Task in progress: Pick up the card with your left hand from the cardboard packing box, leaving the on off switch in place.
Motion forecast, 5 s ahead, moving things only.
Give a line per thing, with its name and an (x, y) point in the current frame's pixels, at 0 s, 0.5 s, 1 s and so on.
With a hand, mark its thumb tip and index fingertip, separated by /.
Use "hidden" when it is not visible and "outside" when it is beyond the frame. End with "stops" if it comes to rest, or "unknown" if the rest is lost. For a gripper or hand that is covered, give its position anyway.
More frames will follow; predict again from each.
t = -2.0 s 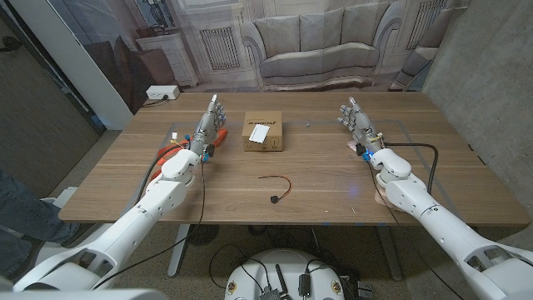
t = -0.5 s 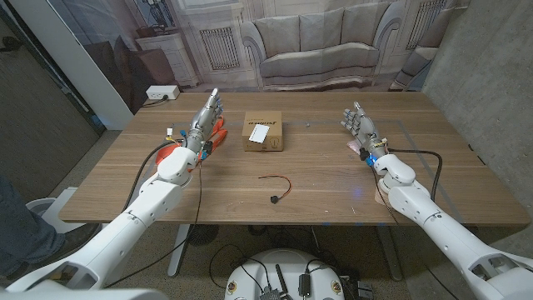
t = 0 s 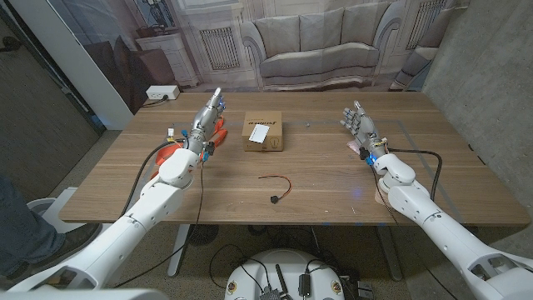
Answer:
left robot hand: (219, 88)/(222, 99) (220, 91)/(223, 103) (216, 95)/(218, 104) (213, 98)/(215, 103) (212, 100)/(213, 102) (212, 103)/(211, 102) (213, 105)/(210, 103) (215, 109)/(210, 103) (220, 111)/(211, 102) (225, 114)/(211, 102) (230, 117)/(214, 101)

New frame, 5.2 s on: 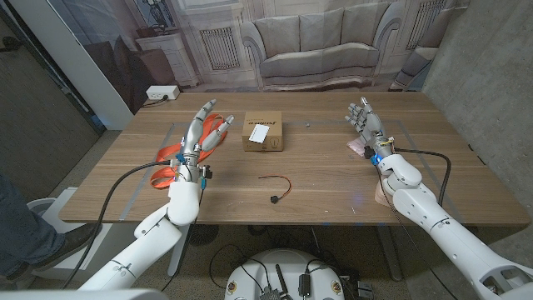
left robot hand: (232, 118)/(215, 100) (235, 118)/(217, 100) (236, 122)/(218, 103) (238, 123)/(221, 104) (238, 125)/(222, 106) (239, 127)/(222, 108) (239, 130)/(224, 109) (238, 131)/(225, 110) (239, 135)/(227, 111) (237, 139)/(229, 112) (234, 142)/(231, 114)

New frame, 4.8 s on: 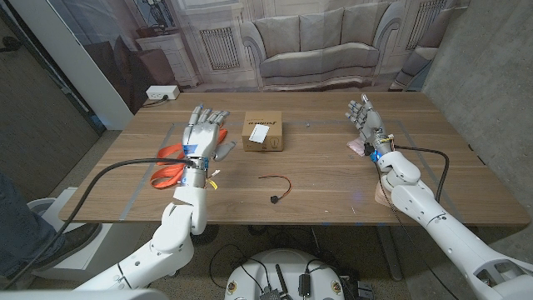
left robot hand: (235, 142)/(230, 113) (232, 142)/(232, 116) (233, 141)/(235, 119) (234, 141)/(238, 122) (240, 144)/(245, 126) (246, 147)/(251, 129) (249, 148)/(254, 131) (251, 148)/(256, 131) (254, 146)/(259, 131) (258, 145)/(261, 131) (259, 144)/(261, 132)

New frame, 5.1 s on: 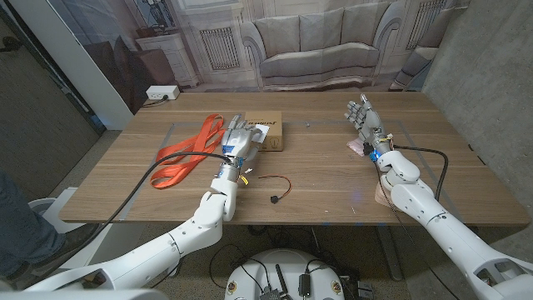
left robot hand: (259, 143)/(261, 132) (259, 142)/(261, 131) (259, 142)/(261, 131) (257, 140)/(261, 131) (257, 139)/(260, 131) (257, 138)/(260, 132) (256, 137)/(259, 133) (255, 136)/(258, 133) (254, 135)/(257, 132) (254, 133)/(256, 130) (253, 131)/(256, 128)

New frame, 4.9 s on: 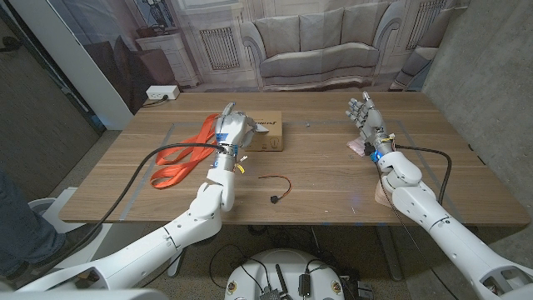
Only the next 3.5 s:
white card: (258, 127) (258, 125) (258, 122) (257, 118) (255, 112) (255, 106) (254, 100) (254, 97)
left robot hand: (253, 132)/(256, 128) (253, 128)/(255, 125) (253, 125)/(255, 121) (252, 120)/(254, 117) (251, 113)/(254, 110) (250, 107)/(252, 104) (249, 101)/(251, 97) (248, 97)/(250, 93)

